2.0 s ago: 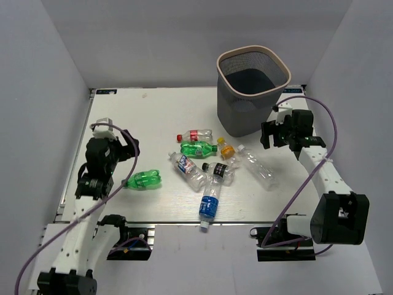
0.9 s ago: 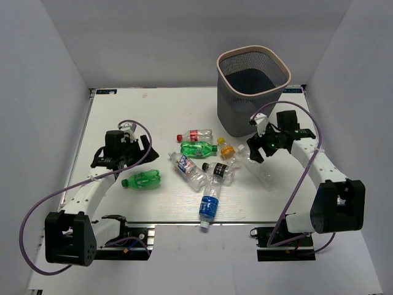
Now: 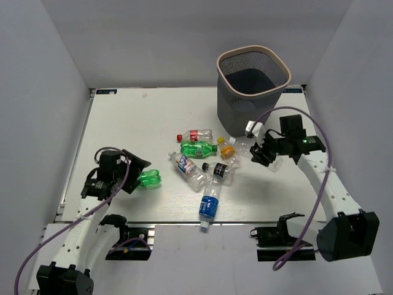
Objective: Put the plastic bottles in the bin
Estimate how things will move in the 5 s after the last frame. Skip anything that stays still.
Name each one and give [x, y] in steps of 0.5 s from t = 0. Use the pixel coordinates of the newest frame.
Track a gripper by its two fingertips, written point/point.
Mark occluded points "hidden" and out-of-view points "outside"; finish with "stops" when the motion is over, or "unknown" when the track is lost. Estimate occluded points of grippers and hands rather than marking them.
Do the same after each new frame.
clear unlabelled bottle: [257, 154] [242, 83] [238, 74] hidden hidden hidden hidden hidden hidden hidden hidden
green plastic bottle: [143, 179] [143, 179] [143, 179] [142, 180] [156, 125] [212, 75] [238, 62] [241, 103] hidden hidden hidden
clear bottle with black label: [219, 171] [219, 171] [219, 171] [219, 171] [219, 171] [219, 171] [219, 171] [219, 171] [219, 171] [215, 163] [207, 123]
robot's left gripper: [140, 181]/[149, 163] [142, 187]/[148, 168] [143, 190]/[149, 171] [144, 186]/[148, 173] [156, 132]/[163, 124] [220, 75]/[228, 76] [236, 60]/[251, 61] [215, 77]/[235, 76] [163, 148]/[181, 140] [165, 160]/[183, 150] [171, 173]/[188, 164]
robot's right gripper: [251, 159]/[255, 150] [228, 96]/[232, 83] [229, 60]/[247, 46] [231, 101]/[238, 87] [233, 169]/[232, 152] [237, 188]/[234, 175] [237, 189]/[235, 173] [235, 192]/[228, 172] [225, 180]/[221, 162] [223, 179]/[222, 165] [212, 135]/[215, 118]

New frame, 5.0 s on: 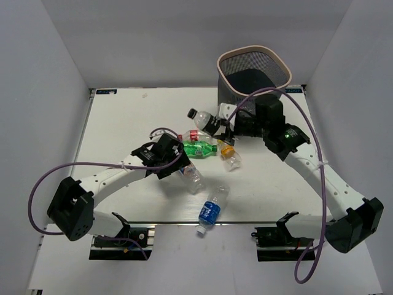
clear bottle with black label: [206, 122] [231, 70] hidden hidden hidden hidden hidden hidden hidden hidden hidden
clear bottle with blue and orange label: [188, 172] [187, 172] [182, 174] [180, 175] [202, 108] [238, 57] [251, 68] hidden hidden hidden hidden
bottle with orange label and yellow cap: [229, 154] [229, 154] [229, 154] [231, 153] [233, 153] [232, 153] [235, 152] [234, 151] [231, 147] [227, 141] [227, 115]
robot's left gripper: [171, 173]/[188, 164] [176, 171]/[194, 163] [177, 176]/[195, 170] [178, 178]/[191, 174] [194, 116]/[209, 113] [234, 59]/[250, 57] [233, 61]/[255, 58] [179, 124]/[201, 128] [184, 171]/[203, 179] [193, 177]/[210, 188] [200, 182]/[216, 196]
robot's right gripper: [212, 135]/[215, 118] [229, 81]/[243, 69] [240, 92]/[257, 79] [234, 139]/[238, 127] [237, 171]/[245, 156] [242, 168]/[248, 161] [238, 165]/[250, 154] [233, 164]/[246, 155] [231, 159]/[241, 153] [229, 157]/[237, 149] [230, 133]/[238, 119]

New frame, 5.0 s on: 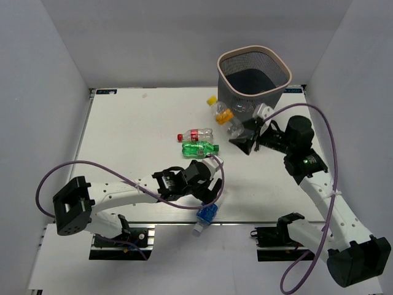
bottle with orange label and yellow cap: [226, 117] [243, 51] [246, 95] [245, 96] hidden [244, 96] [244, 96] hidden hidden hidden hidden
clear bottle with wide blue label: [210, 206] [209, 206] [209, 202] [216, 179] [239, 114] [237, 51] [237, 84] [241, 95] stops
robot's left gripper: [200, 182]/[216, 195] [203, 184]/[218, 198] [204, 184]/[219, 198] [213, 176]/[220, 182] [237, 97]/[248, 103] [230, 38]/[243, 38] [218, 44]/[239, 39] [188, 78]/[210, 77] [148, 154]/[168, 149] [148, 159]/[168, 153] [151, 157]/[170, 152]
robot's right gripper: [230, 138]/[237, 124] [240, 75]/[259, 63] [246, 92]/[266, 81] [253, 129]/[253, 129] [254, 157]/[254, 157] [251, 166]/[252, 166] [243, 175]/[251, 165] [225, 164]/[229, 147] [217, 153]/[219, 136] [213, 160]/[213, 144] [211, 153]/[210, 147]

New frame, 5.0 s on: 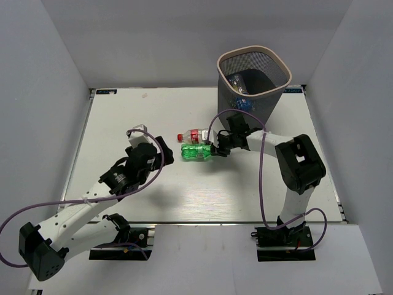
clear bottle with wide blue label: [241, 95] [241, 95] [244, 96] [248, 96] [248, 96] [248, 96] [248, 96] [249, 96] [257, 92] stops
green plastic bottle: [199, 151] [203, 125] [222, 108] [239, 98] [240, 99] [240, 100] [240, 100] [241, 99] [247, 94] stops
clear bottle with red label and cap: [196, 136] [196, 138] [196, 138] [196, 138] hidden hidden hidden [240, 71] [248, 63] [250, 58] [249, 69]
grey mesh bin: [251, 90] [251, 90] [251, 90] [251, 90] [251, 90] [251, 90] [251, 90] [252, 89] [259, 84] stops
robot's left gripper: [151, 157]/[171, 151] [148, 163]/[165, 153] [173, 152]/[188, 139] [186, 127]/[205, 132] [190, 129]/[200, 145] [201, 131]/[205, 138] [202, 109]/[210, 118] [240, 72]/[248, 80] [247, 62]/[254, 67] [244, 54]/[256, 57] [227, 69]/[245, 75]
robot's right gripper: [211, 154]/[211, 147] [218, 132]/[220, 123] [238, 83]/[245, 76] [256, 76]/[259, 73] [245, 145]/[248, 137] [244, 168]/[247, 159] [246, 177]/[246, 177] [247, 178]/[247, 176] [248, 180]/[249, 177] [248, 180]/[250, 176] [244, 182]/[253, 168]

